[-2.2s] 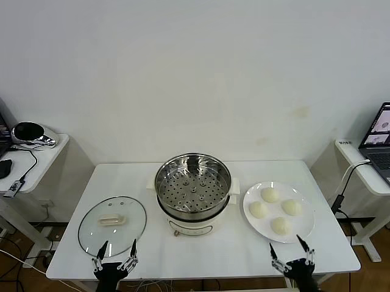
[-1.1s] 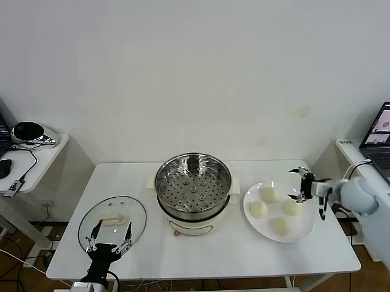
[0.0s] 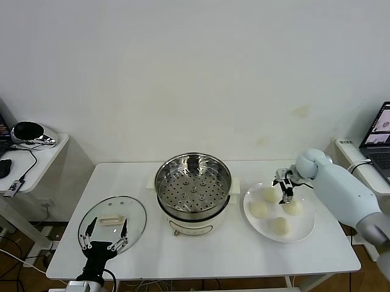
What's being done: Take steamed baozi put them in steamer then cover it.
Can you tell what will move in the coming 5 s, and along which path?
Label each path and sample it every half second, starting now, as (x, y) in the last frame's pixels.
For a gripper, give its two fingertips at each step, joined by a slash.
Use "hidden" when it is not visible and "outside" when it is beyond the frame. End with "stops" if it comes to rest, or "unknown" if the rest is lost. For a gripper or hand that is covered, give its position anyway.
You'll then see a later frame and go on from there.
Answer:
white steamed baozi: (271, 195) (271, 195) (267, 173) (242, 151) (205, 158) (195, 166) (192, 169) (190, 170) stops
robot's left gripper: (97, 216)/(127, 218) (98, 216)/(127, 218) (101, 214)/(130, 216) (98, 214)/(127, 216) (93, 213)/(123, 214) (91, 211)/(122, 213) (91, 211)/(121, 213) (92, 208)/(122, 210) (95, 206)/(125, 209) (90, 206)/(121, 209) (89, 208)/(119, 210)
robot's right gripper: (273, 186)/(278, 203) (272, 188)/(275, 198) (270, 158)/(274, 169) (229, 139)/(235, 150) (197, 157)/(207, 165) (191, 163)/(201, 168) (184, 166)/(200, 171) (198, 142)/(217, 156) (258, 156)/(269, 177) (270, 182)/(278, 204) (263, 197)/(270, 217)

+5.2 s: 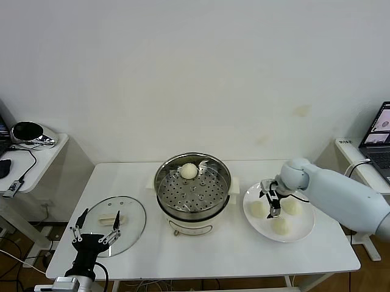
white steamed baozi: (258, 209) (258, 209) (265, 195) (245, 165) (206, 170) (180, 176) (171, 186) stops
robot's left gripper: (88, 207)/(119, 210) (89, 208)/(120, 210) (91, 204)/(121, 206) (90, 201)/(121, 204) (87, 200)/(118, 202) (88, 200)/(119, 202) (88, 200)/(119, 202) (90, 197)/(121, 200) (93, 200)/(124, 202) (94, 203)/(125, 206) (94, 204)/(125, 206)
robot's right gripper: (261, 198)/(267, 218) (260, 201)/(264, 215) (267, 180)/(272, 195) (238, 155)/(242, 172) (197, 160)/(199, 177) (180, 169)/(180, 185) (175, 173)/(175, 191) (202, 154)/(204, 175) (265, 167)/(271, 189) (287, 196)/(293, 218) (287, 212)/(292, 233)

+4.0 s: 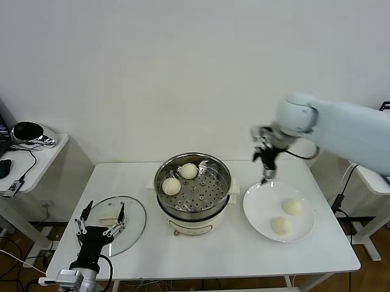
white steamed baozi: (281, 226) (281, 226) (281, 226) (281, 222) (278, 208) (260, 164) (213, 175) (195, 191) (189, 199) stops
robot's left gripper: (93, 200)/(124, 202) (94, 203)/(125, 206) (94, 204)/(125, 206) (94, 203)/(125, 206) (94, 202)/(125, 205) (94, 201)/(125, 204) (88, 200)/(120, 202) (86, 200)/(118, 201) (86, 200)/(117, 201) (88, 198)/(119, 200) (94, 198)/(125, 201)
robot's right gripper: (265, 167)/(271, 189) (287, 196)/(293, 218) (287, 212)/(292, 233) (279, 217)/(283, 233) (282, 197)/(286, 213) (249, 155)/(255, 171) (200, 170)/(213, 183) (183, 192)/(200, 199) (177, 193)/(200, 199) (213, 167)/(234, 181) (277, 175)/(290, 196)

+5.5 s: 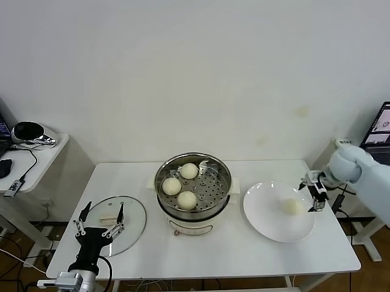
white steamed baozi: (292, 207) (292, 207) (293, 207) (293, 206) (294, 186) (254, 162) (215, 169) (209, 181) stops
robot's left gripper: (92, 200)/(123, 203) (90, 200)/(121, 203) (92, 201)/(123, 204) (92, 201)/(123, 203) (94, 198)/(125, 201) (98, 197)/(129, 200) (98, 197)/(129, 200) (98, 197)/(129, 200) (98, 198)/(129, 201) (99, 201)/(129, 203) (98, 207)/(128, 209)
robot's right gripper: (302, 191)/(310, 212) (299, 197)/(305, 217) (295, 199)/(299, 216) (296, 200)/(299, 212) (294, 178)/(297, 191) (254, 155)/(257, 169) (220, 163)/(221, 177) (215, 174)/(214, 187) (215, 166)/(214, 186) (220, 152)/(213, 174) (233, 135)/(215, 153)

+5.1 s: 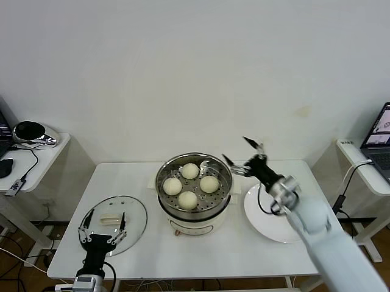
glass lid with cream handle: (112, 226) (112, 226) (112, 226) (112, 226) (112, 226) (112, 226) (102, 220) (113, 196) (130, 181) (159, 181) (188, 181)
robot's left gripper: (95, 208)/(125, 211) (85, 212)/(105, 225) (102, 214)/(109, 229) (104, 201)/(109, 216) (106, 197)/(110, 210) (109, 204)/(111, 208) (98, 198)/(99, 199) (84, 166)/(85, 167) (132, 152)/(133, 154) (169, 152)/(170, 154) (188, 154)/(188, 156)
robot's right gripper: (246, 138)/(226, 153) (330, 175)/(302, 176) (379, 200)/(345, 195) (389, 213)/(354, 205) (387, 215)/(353, 208) (383, 215)/(349, 208) (375, 214)/(342, 208) (362, 215)/(330, 211) (346, 214)/(316, 211) (341, 215)/(311, 213) (337, 216)/(307, 215)

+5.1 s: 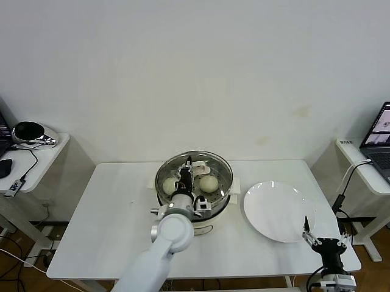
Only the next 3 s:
robot's left gripper: (190, 155)/(191, 156) (191, 158)/(191, 159) (192, 159)/(192, 161) (192, 159)/(193, 163) (180, 161)/(187, 175) (130, 198)/(157, 209) (116, 228)/(144, 230)
robot's right gripper: (337, 216)/(307, 215) (335, 217)/(306, 215) (334, 216)/(305, 215) (332, 216)/(303, 216) (329, 217)/(300, 216) (317, 218)/(289, 220) (296, 229)/(270, 233)

